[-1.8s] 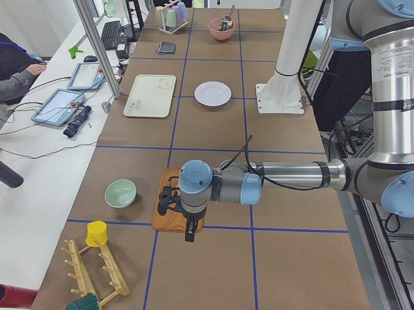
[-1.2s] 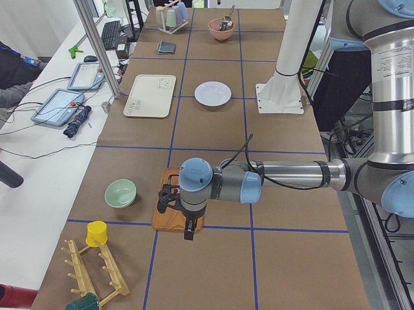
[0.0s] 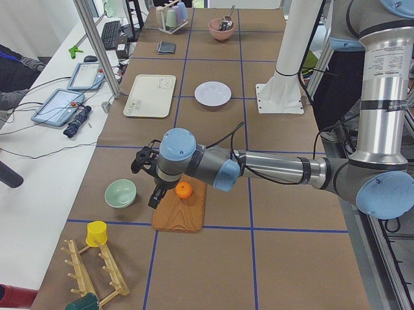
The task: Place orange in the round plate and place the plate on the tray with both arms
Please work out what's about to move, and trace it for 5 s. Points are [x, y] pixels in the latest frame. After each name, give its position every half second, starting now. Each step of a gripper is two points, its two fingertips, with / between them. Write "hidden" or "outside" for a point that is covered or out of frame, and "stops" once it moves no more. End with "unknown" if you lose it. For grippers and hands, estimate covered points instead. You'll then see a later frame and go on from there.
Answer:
orange: [184, 190] [184, 190] [184, 190] [184, 190] [184, 190] [183, 189] [182, 187] [177, 159] [172, 129] [189, 109] [204, 91]
left gripper: [152, 208]/[157, 197] [155, 200]/[160, 189] [158, 192]/[162, 182] [166, 194]/[170, 182] [175, 199]/[179, 185] [182, 201]/[185, 186] [182, 197]/[184, 185] [177, 167]/[179, 156] [173, 136]/[174, 126] [190, 114]/[190, 106] [205, 95]/[204, 87]
right gripper: outside outside outside outside outside [203, 17]/[203, 13] [203, 17]/[203, 13] [202, 20]/[201, 16] [202, 24]/[199, 20] [201, 34]/[200, 30] [201, 45]/[201, 41]

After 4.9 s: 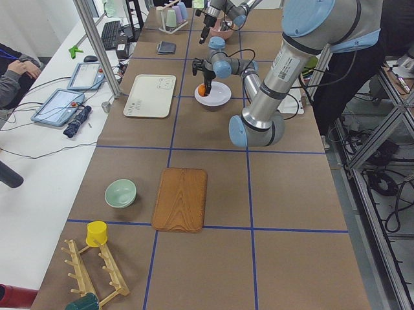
orange: [203, 90] [207, 92] [211, 93] stops
left gripper: [205, 95]/[204, 87] [208, 93]/[207, 86] [212, 91]/[210, 84] [200, 105]/[200, 100] [176, 135]/[177, 132] [152, 164]/[156, 164] [148, 198]/[154, 197] [145, 228]/[154, 227] [148, 231]/[156, 229] stops
right gripper: [201, 44]/[201, 40] [203, 50]/[202, 47] [205, 56]/[203, 53] [209, 62]/[206, 59] [216, 68]/[212, 65] [223, 74]/[217, 71] [225, 76]/[218, 74] [226, 80]/[219, 76] [226, 86]/[221, 82] [223, 86]/[220, 84] [220, 87]/[218, 85]

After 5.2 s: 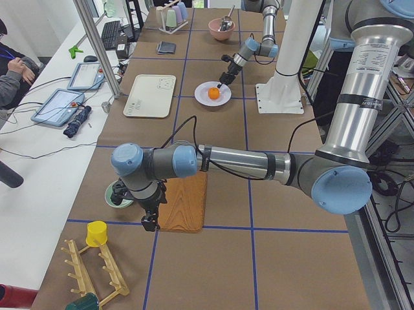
orange: [213, 94] [212, 94] [211, 94] [204, 87] [197, 80] [186, 76] [166, 80] [154, 84] [152, 87] [151, 91] [151, 93]
round white plate: [213, 94] [212, 94] [210, 94] [204, 87] [197, 80] [186, 76] [166, 80] [154, 83] [153, 87] [152, 91] [151, 93]
left gripper: [148, 231]/[157, 229] [148, 231]/[157, 229] [148, 230]/[157, 229] [157, 229]/[164, 227] [165, 227]/[172, 225] [175, 226]/[180, 224] [187, 229]/[192, 226] [194, 231]/[199, 227] stops
right gripper: [219, 87]/[218, 86] [220, 87]/[218, 86] [219, 87]/[218, 85] [214, 79]/[212, 78] [208, 72]/[206, 71] [198, 69]/[196, 68] [179, 74]/[178, 73] [169, 78]/[166, 76] [171, 80]/[166, 77] [174, 82]/[166, 78] [176, 78]/[168, 76]

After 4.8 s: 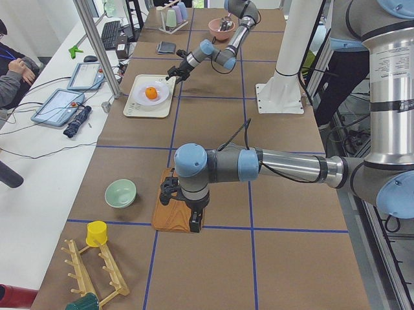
right gripper: [175, 83]/[166, 79] [178, 69]/[170, 71] outside outside outside outside outside outside outside outside outside

